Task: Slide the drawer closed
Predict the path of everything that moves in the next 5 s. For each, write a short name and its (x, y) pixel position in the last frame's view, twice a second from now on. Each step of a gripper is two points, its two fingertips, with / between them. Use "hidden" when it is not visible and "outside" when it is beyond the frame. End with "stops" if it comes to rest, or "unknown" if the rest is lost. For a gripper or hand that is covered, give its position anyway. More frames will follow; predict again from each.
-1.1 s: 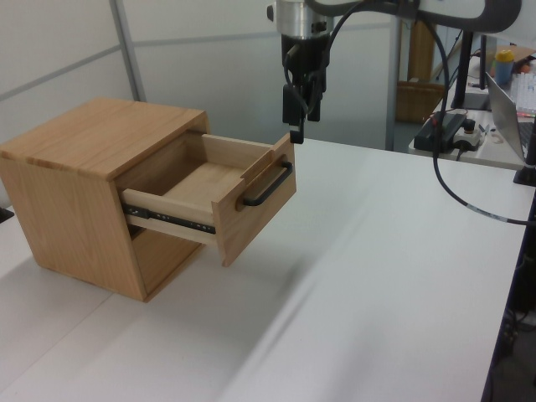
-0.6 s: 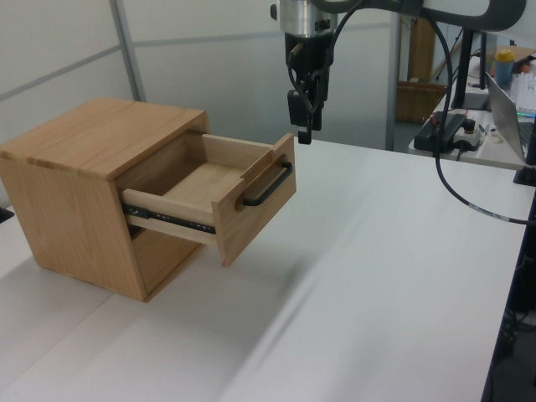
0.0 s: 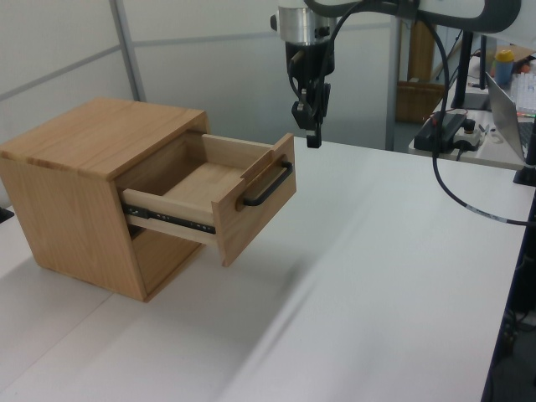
wooden drawer with black handle: (217, 190) (217, 190) (214, 189) (198, 186) (170, 179) (147, 174) (135, 171) stops
gripper: (314, 146)/(314, 146) (309, 193)/(309, 193) (284, 202)/(284, 202) (265, 197)/(265, 197) (218, 197)/(218, 197) (182, 193)/(182, 193) (170, 195)/(170, 196) (169, 195)/(169, 195) (197, 185)/(197, 186) (270, 169)/(269, 169) (294, 153)/(287, 158)

